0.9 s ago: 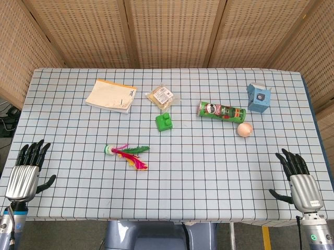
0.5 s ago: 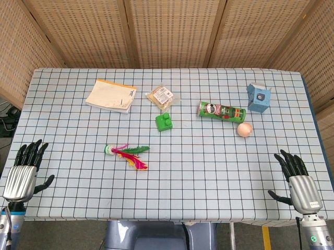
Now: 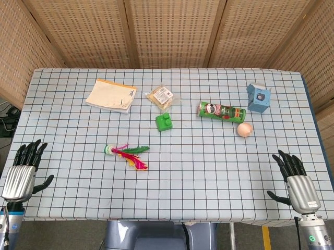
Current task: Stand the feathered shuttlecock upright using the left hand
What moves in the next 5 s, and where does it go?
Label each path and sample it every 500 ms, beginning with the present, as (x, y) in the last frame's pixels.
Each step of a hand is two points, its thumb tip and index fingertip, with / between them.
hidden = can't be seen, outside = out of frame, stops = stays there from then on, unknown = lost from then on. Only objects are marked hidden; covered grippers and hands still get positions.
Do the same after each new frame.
feathered shuttlecock: (128, 155) (128, 155) (128, 155) (128, 155) (128, 155) (128, 155) (128, 155) (128, 155) (127, 153) (125, 152) (120, 147)
left robot hand: (53, 176)/(46, 144) (67, 170)/(70, 150) (103, 163)/(107, 146) (131, 161)/(137, 147) (141, 165)/(148, 153) (142, 166)/(149, 155) (137, 164)/(144, 156) (141, 164)/(146, 157) (140, 161)/(145, 155) (137, 158)/(141, 152) (129, 151)/(134, 145)
right robot hand: (268, 192)/(273, 155) (268, 192)/(273, 155) (270, 190)/(277, 153) (273, 188)/(282, 151) (276, 186)/(287, 150) (278, 185)/(289, 149) stops

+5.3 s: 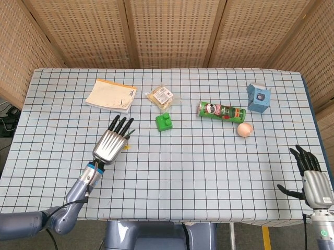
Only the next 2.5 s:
feathered shuttlecock: (116, 143) (115, 140) (109, 140) (112, 142) stops
left robot hand: (123, 145)/(128, 139) (107, 141)/(113, 132) (104, 139)/(109, 130) (104, 141)/(110, 132) (104, 147)/(114, 122) (90, 150)/(93, 122)

